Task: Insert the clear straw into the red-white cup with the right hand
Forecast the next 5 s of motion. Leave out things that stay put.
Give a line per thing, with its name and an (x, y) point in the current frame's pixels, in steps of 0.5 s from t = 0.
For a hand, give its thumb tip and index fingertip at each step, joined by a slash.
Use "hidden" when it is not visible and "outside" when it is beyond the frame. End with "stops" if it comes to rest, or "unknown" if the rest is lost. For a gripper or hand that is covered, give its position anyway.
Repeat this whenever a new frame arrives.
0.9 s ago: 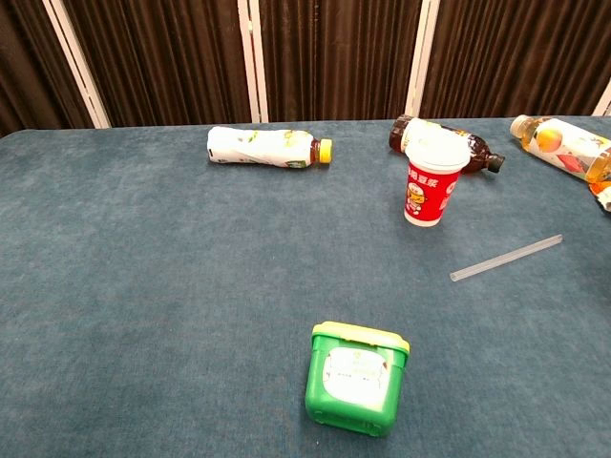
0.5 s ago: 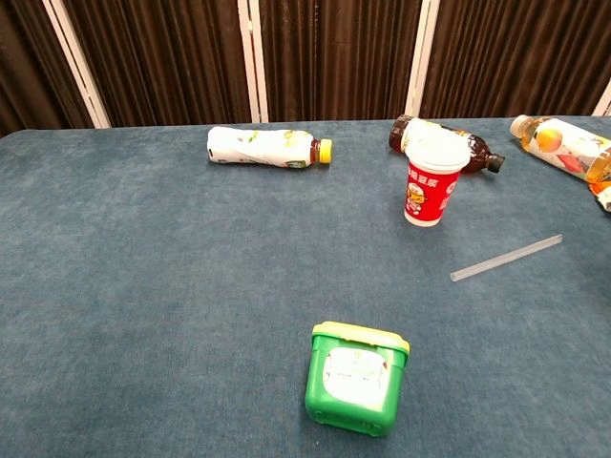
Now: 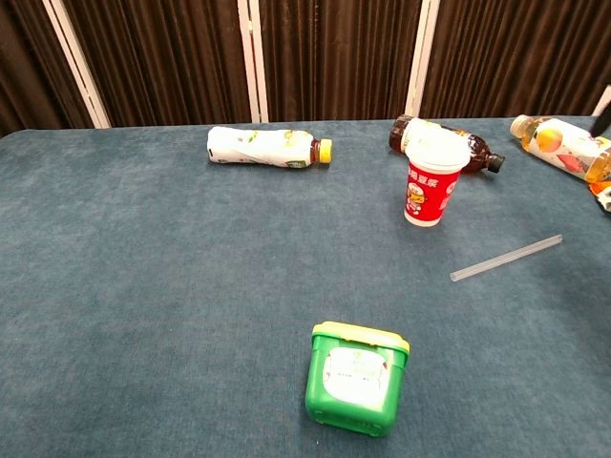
clear plastic straw: (507, 258) (507, 258) (507, 258) (507, 258) (507, 258) (506, 258) (504, 261) (508, 216) (525, 68) (514, 29) (476, 53)
five-fingered robot hand: (608, 205)/(592, 134) (518, 239)/(507, 201) (499, 257)/(491, 233) (496, 265)/(489, 246) (494, 271)/(488, 254) (491, 272)/(487, 260) (488, 268)/(487, 260) (486, 216)/(485, 206) (521, 52)/(525, 45) (528, 0)/(530, 0) (493, 9)/(495, 16)

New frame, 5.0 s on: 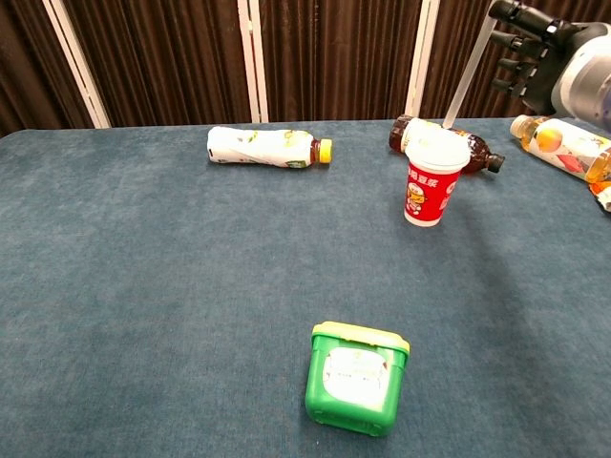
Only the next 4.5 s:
clear plastic straw: (476, 53) (467, 59) (462, 64) (460, 66) (459, 64) (460, 65) (454, 80) (430, 139) (426, 158) (426, 159)
five-fingered robot hand: (493, 9)/(495, 16) (478, 25)/(482, 32) (468, 38)/(473, 44) (466, 45)/(471, 52) (467, 45)/(471, 52) (467, 48)/(471, 54) (460, 56)/(465, 61) (439, 76)/(448, 73) (441, 69)/(451, 65) (533, 69)/(554, 15)

